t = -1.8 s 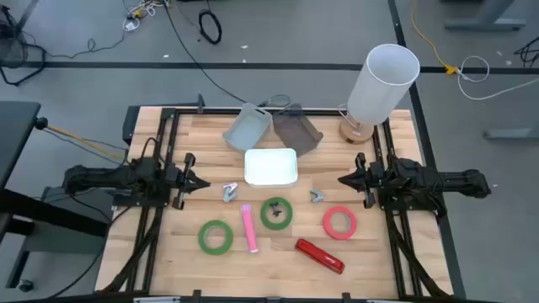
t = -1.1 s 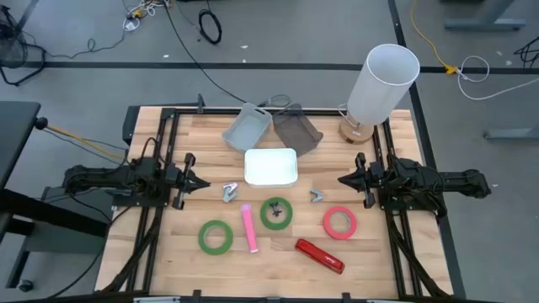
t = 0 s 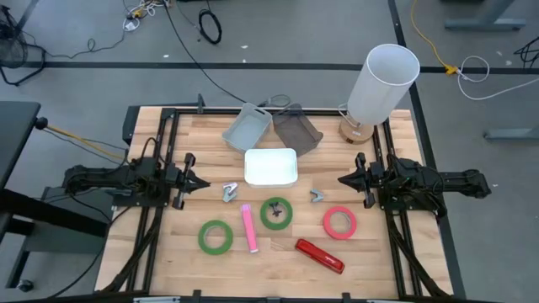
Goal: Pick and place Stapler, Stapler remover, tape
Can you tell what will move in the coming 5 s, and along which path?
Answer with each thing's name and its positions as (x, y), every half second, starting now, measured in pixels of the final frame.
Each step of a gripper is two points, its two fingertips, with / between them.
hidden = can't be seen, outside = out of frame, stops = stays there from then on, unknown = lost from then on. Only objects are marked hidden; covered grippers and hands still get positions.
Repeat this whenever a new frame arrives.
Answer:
robot's right gripper: (338, 180)/(338, 180) (338, 180)/(338, 180) (338, 180)/(338, 180) (339, 174)/(339, 174) (347, 167)/(347, 167) (353, 161)/(353, 161) (363, 153)/(362, 152) (360, 146)/(360, 146) (352, 138)/(352, 138) (351, 137)/(351, 137) (334, 152)/(334, 151)

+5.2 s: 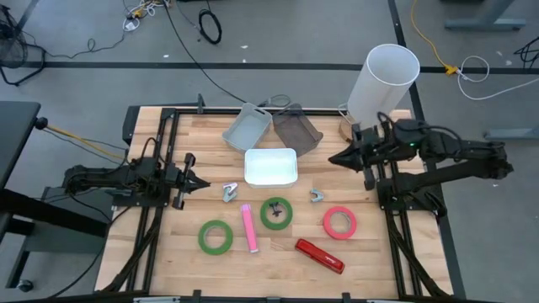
robot's right gripper: (328, 161)/(328, 161) (315, 171)/(315, 171) (313, 179)/(313, 179) (327, 185)/(327, 184) (337, 194)/(337, 190) (343, 206)/(341, 197) (341, 212)/(338, 199) (338, 214)/(336, 201) (338, 216)/(336, 202) (333, 216)/(332, 203) (332, 216)/(331, 206)

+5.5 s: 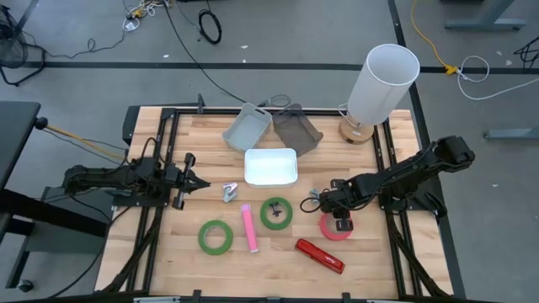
red tape roll: (336, 224) (329, 222) (318, 219) (301, 200) (285, 186) (278, 160) stops
robot's right gripper: (332, 214)/(332, 208) (332, 214)/(332, 209) (316, 206)/(315, 202) (300, 189)/(300, 184) (285, 173)/(286, 168) (281, 147)/(282, 143) stops

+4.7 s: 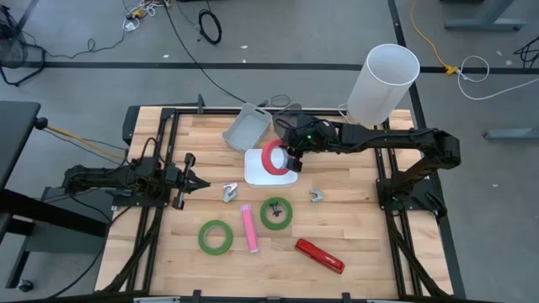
red tape roll: (276, 157) (275, 156) (284, 130) (287, 126) (282, 137) (274, 156) (273, 161) stops
robot's right gripper: (279, 146)/(280, 141) (279, 143)/(281, 138) (293, 116)/(296, 113) (295, 114)/(298, 110) (283, 130)/(285, 126) (276, 147)/(277, 143) (275, 151)/(277, 147) stops

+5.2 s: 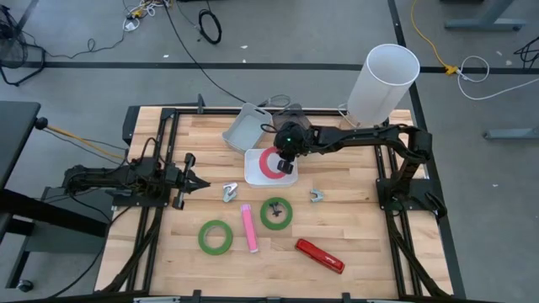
robot's right gripper: (277, 153)/(278, 149) (276, 155)/(279, 146) (274, 156)/(278, 145) (278, 170)/(280, 158) (300, 183)/(301, 171) (313, 187)/(314, 176) (314, 193)/(314, 182) (315, 194)/(315, 187) (314, 189)/(314, 187) (313, 188)/(313, 188) (310, 185)/(310, 185)

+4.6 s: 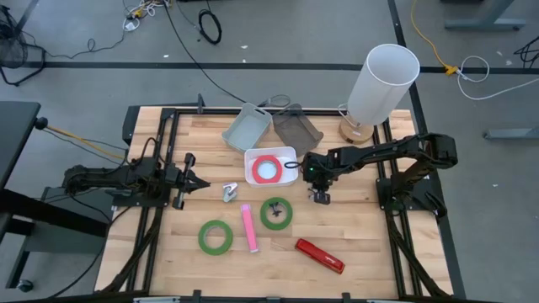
small grey staple remover: (314, 194) (310, 189) (295, 177) (293, 149) (297, 132) (302, 127) (304, 129) (305, 135) stops
robot's right gripper: (312, 188)/(312, 188) (309, 184)/(309, 184) (296, 172)/(296, 172) (293, 143)/(293, 142) (301, 127)/(301, 127) (307, 120)/(307, 120) (310, 123)/(310, 123) (307, 123)/(309, 120) (304, 124)/(309, 117) (303, 125)/(308, 118) (300, 130)/(305, 121)

